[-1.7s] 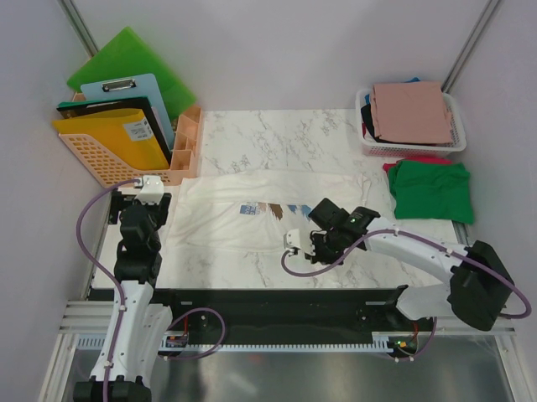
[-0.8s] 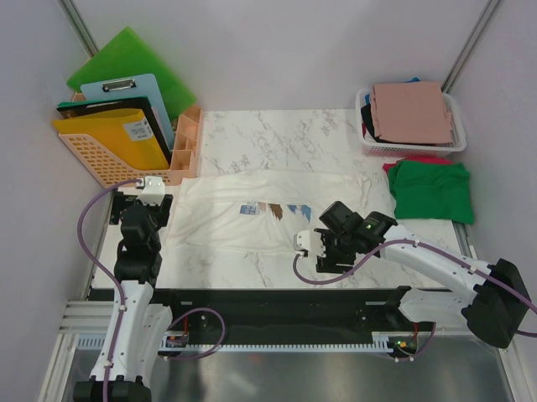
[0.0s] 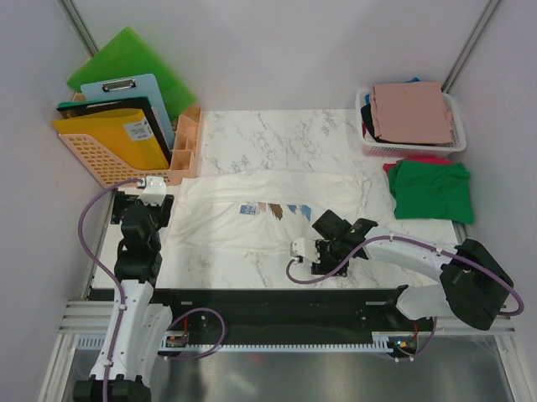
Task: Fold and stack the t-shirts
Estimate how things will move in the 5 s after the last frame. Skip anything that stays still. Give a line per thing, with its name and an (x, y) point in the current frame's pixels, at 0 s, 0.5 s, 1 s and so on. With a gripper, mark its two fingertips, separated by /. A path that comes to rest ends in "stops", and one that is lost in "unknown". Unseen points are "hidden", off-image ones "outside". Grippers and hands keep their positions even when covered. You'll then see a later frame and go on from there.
white t-shirt: (270, 212) (270, 212) (270, 211) (270, 209) (270, 207) (271, 205) (272, 203) (273, 202) (273, 201) (274, 200) (278, 199)
robot's left gripper: (121, 202)/(153, 203) (121, 202)/(154, 204) (122, 202)/(155, 204) (123, 203)/(155, 205) (124, 204)/(156, 207) (140, 205)/(170, 213) (182, 229)/(199, 252) (187, 237)/(191, 243) (187, 236)/(187, 236) (181, 230)/(181, 230) (180, 211)/(180, 211)
robot's right gripper: (330, 275)/(329, 260) (329, 265)/(329, 265) (331, 236)/(331, 236) (341, 207)/(341, 207) (350, 178)/(350, 178) stops

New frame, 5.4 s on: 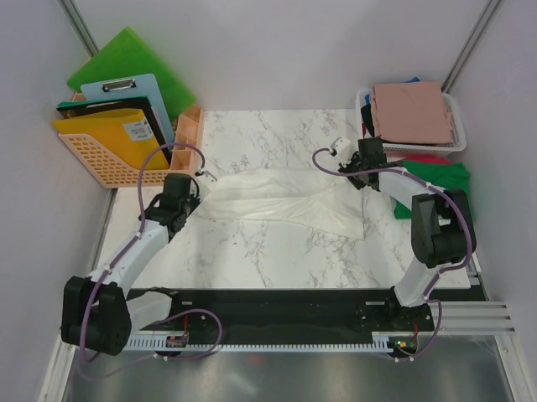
robot's left gripper: (178, 204)/(178, 204) (180, 202)/(180, 202) (184, 195)/(184, 195) (185, 185)/(185, 185) (177, 191)/(177, 191) (171, 204)/(171, 204) (176, 209)/(176, 209) (179, 197)/(179, 197) (183, 200)/(183, 200) stops
robot's right gripper: (354, 178)/(354, 178) (357, 175)/(357, 175) (366, 173)/(366, 173) (368, 172)/(368, 172) (372, 184)/(372, 184) (373, 202)/(373, 202) (367, 204)/(367, 204) (362, 185)/(362, 185) (361, 185)/(361, 185) (360, 188)/(377, 173) (381, 171)/(406, 160)

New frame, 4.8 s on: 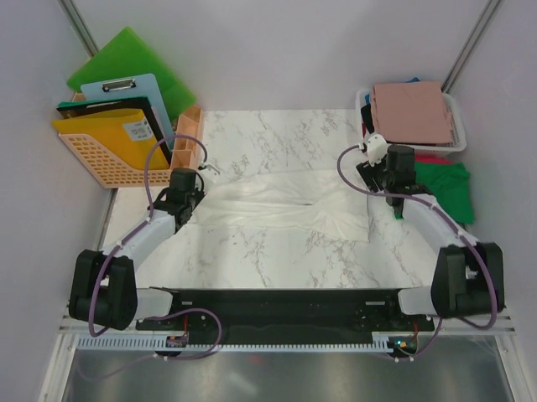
white t-shirt: (288, 203) (288, 203) (288, 203) (288, 203) (288, 203) (289, 204) (294, 208) (297, 210) stops
robot's left gripper: (183, 199)/(183, 199) (185, 198)/(185, 198) (169, 191)/(189, 204) (146, 189)/(172, 200) (143, 193)/(171, 202) (145, 195)/(172, 204) (146, 195)/(174, 205) (150, 199)/(177, 209) (161, 201)/(188, 213) (158, 197)/(185, 208) (158, 198)/(185, 209)
robot's right gripper: (372, 178)/(393, 165) (383, 189)/(408, 177) (381, 197)/(407, 183) (378, 209)/(403, 194) (351, 212)/(369, 194) (345, 232)/(361, 216) (369, 247)/(384, 229) (384, 257)/(400, 238) (374, 219)/(395, 200) (335, 217)/(354, 201) (331, 219)/(349, 204)

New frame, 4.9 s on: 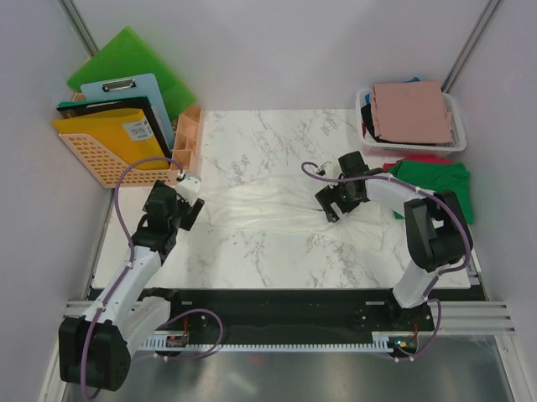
white t-shirt: (297, 210) (303, 215) (314, 230) (319, 237) (319, 237) (319, 237) (319, 237) (319, 237) (319, 237) (317, 237) (313, 238)
robot's left gripper: (158, 199)/(185, 210) (157, 197)/(184, 209) (160, 198)/(186, 210) (183, 202)/(206, 218) (201, 210)/(220, 226) (210, 200)/(223, 212) (220, 207)/(228, 215) (223, 215)/(227, 219) (223, 215)/(223, 215) (217, 227)/(217, 227) (205, 243)/(205, 243)
robot's right gripper: (330, 219)/(348, 205) (334, 223)/(351, 206) (356, 254)/(369, 232) (382, 189)/(417, 170) (387, 202)/(421, 187) (385, 204)/(417, 189) (385, 203)/(418, 189) (386, 202)/(419, 189) (385, 203)/(418, 190) (385, 201)/(417, 188) (389, 198)/(423, 183)

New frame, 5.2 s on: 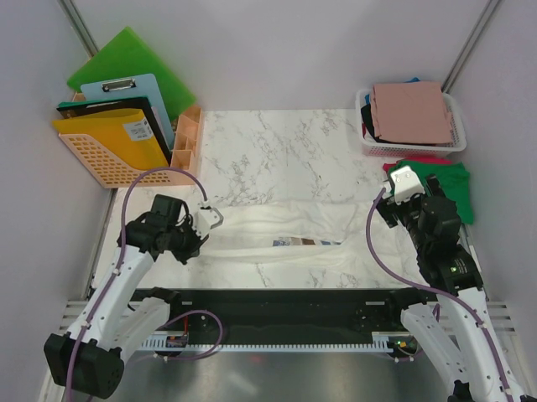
robot's left gripper: (198, 253)/(198, 253) (200, 253)/(200, 253) (204, 239)/(204, 239) (207, 226)/(207, 226) (208, 216)/(208, 216) (191, 207)/(213, 220) (175, 196)/(198, 210) (204, 229)/(204, 229) (199, 227)/(214, 240) (205, 234)/(207, 235) (200, 233)/(208, 239)
robot's right gripper: (390, 199)/(423, 183) (390, 200)/(422, 185) (389, 201)/(421, 185) (385, 204)/(416, 188) (382, 206)/(412, 190) (381, 207)/(412, 190) (380, 210)/(410, 194) (367, 215)/(388, 199) (359, 216)/(381, 198) stops

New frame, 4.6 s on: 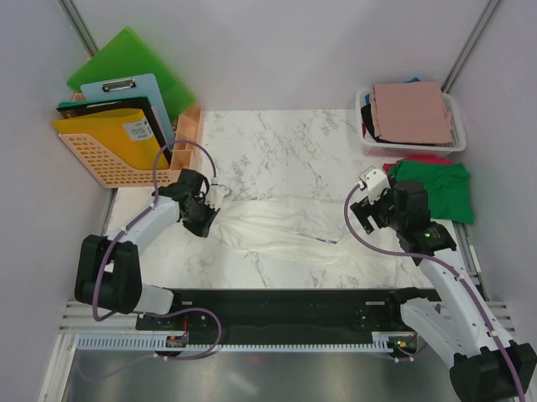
white t-shirt: (310, 234) (310, 234) (310, 234) (308, 235) (304, 238) (300, 240) stops
robot's left gripper: (206, 235)/(207, 235) (198, 231)/(208, 238) (199, 229)/(208, 235) (206, 230)/(206, 230) (197, 231)/(197, 231) (191, 243)/(191, 243) (175, 252)/(191, 265) (160, 222)/(187, 236) (157, 220)/(184, 231) stops
robot's right gripper: (359, 214)/(381, 195) (359, 214)/(381, 196) (359, 214)/(381, 196) (359, 214)/(381, 196) (359, 214)/(381, 196) (359, 214)/(382, 196) (359, 214)/(382, 195) (328, 234)/(342, 211) (254, 236)/(259, 211) (220, 252)/(224, 231) (219, 250)/(221, 240)

